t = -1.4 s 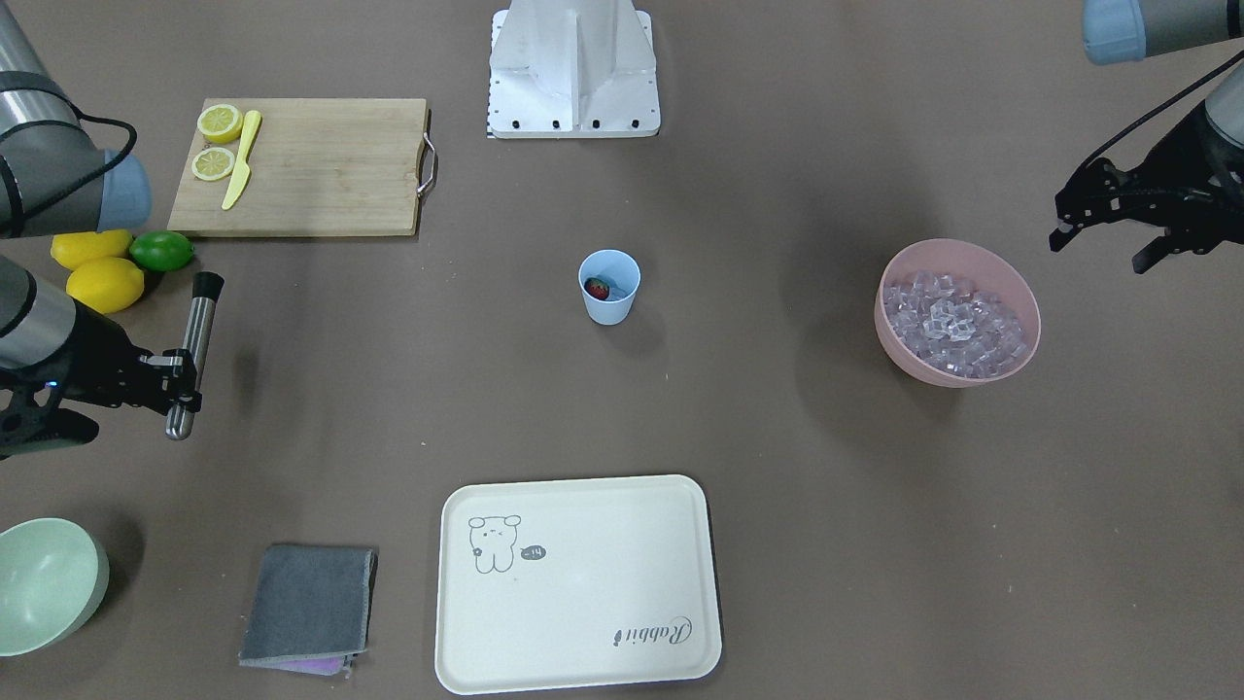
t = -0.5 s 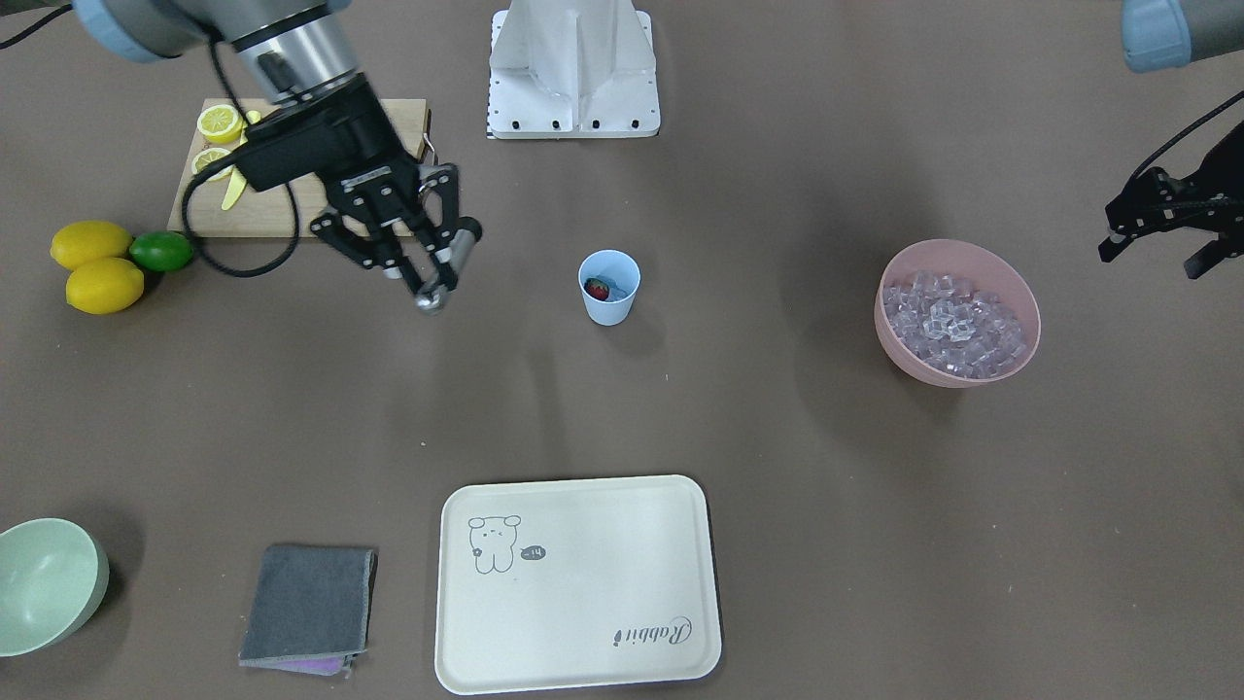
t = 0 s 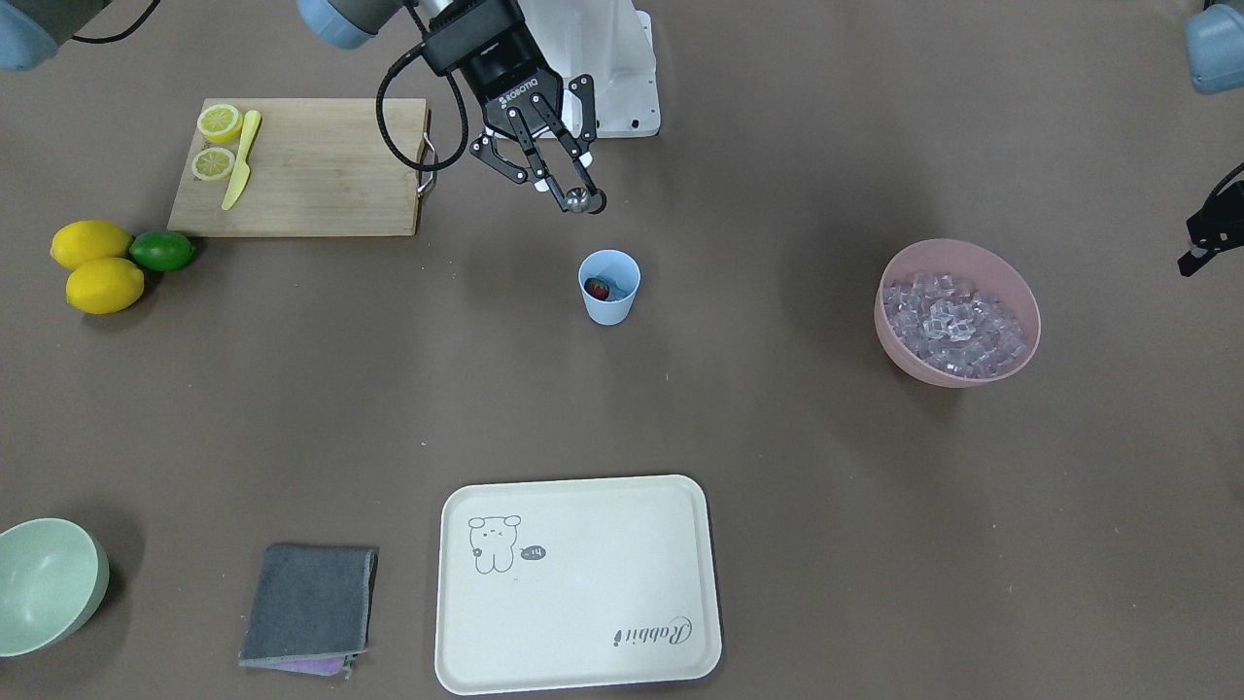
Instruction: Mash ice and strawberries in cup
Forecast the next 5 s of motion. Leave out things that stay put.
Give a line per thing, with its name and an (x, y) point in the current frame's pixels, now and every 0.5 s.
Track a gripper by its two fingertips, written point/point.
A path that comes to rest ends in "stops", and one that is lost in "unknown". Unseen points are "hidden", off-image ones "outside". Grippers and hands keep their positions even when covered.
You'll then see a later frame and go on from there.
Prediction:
steel muddler with black tip: (585, 200) (593, 219) (601, 238) (608, 256) (608, 265) (618, 260) (619, 262) (617, 271) (618, 262) (619, 247) (576, 262)
robot's right gripper: (593, 201)/(570, 214) (603, 202)/(579, 216) (617, 226)/(594, 240) (622, 240)/(600, 253) (624, 247)/(603, 259) (632, 243)/(611, 256) (643, 222)/(620, 237) (634, 252)/(612, 266) (633, 260)/(612, 273) (639, 239)/(618, 254) (607, 235)/(583, 250)

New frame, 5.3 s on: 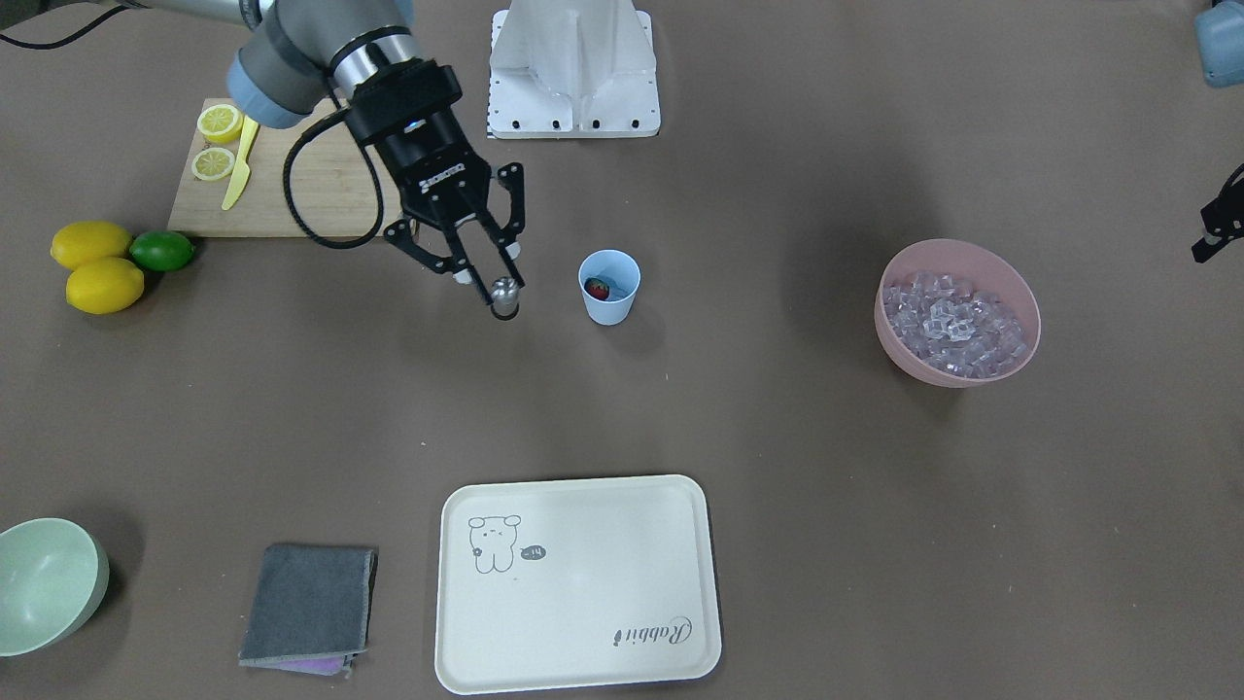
steel muddler with black tip: (503, 299) (386, 312) (269, 325) (183, 335) stops
robot's left gripper: outside/(1202, 255) outside/(1201, 253) outside/(1202, 258) outside/(1203, 262) outside/(1205, 262) outside/(1207, 264) outside/(1211, 268) outside outside stops
robot's right gripper: (519, 294)/(494, 307) (338, 376)/(311, 386) (206, 379)/(182, 384) (177, 387)/(156, 388) (188, 388)/(166, 389) (189, 389)/(163, 391) (167, 389)/(97, 393) (25, 374)/outside outside outside outside

